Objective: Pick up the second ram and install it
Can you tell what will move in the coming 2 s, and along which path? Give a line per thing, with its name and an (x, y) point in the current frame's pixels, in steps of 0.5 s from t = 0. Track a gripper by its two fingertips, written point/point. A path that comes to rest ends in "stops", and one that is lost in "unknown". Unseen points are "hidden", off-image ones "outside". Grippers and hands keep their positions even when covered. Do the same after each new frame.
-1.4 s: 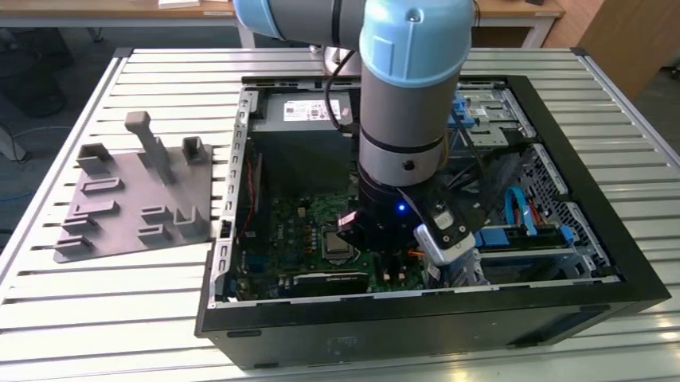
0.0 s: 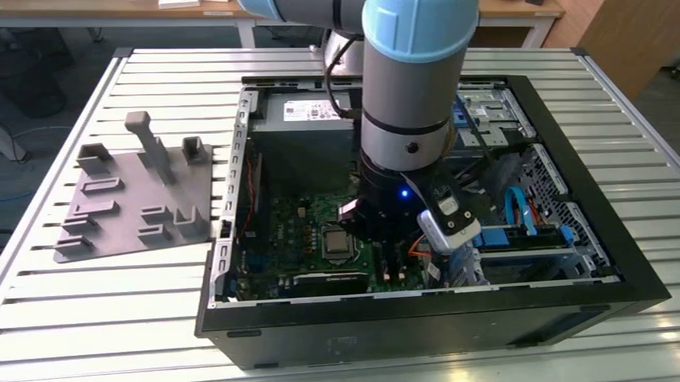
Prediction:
gripper: (386, 254)/(386, 254) (384, 242)/(384, 242) (382, 231)/(382, 231) (382, 225)/(381, 225) (382, 220)/(382, 220)

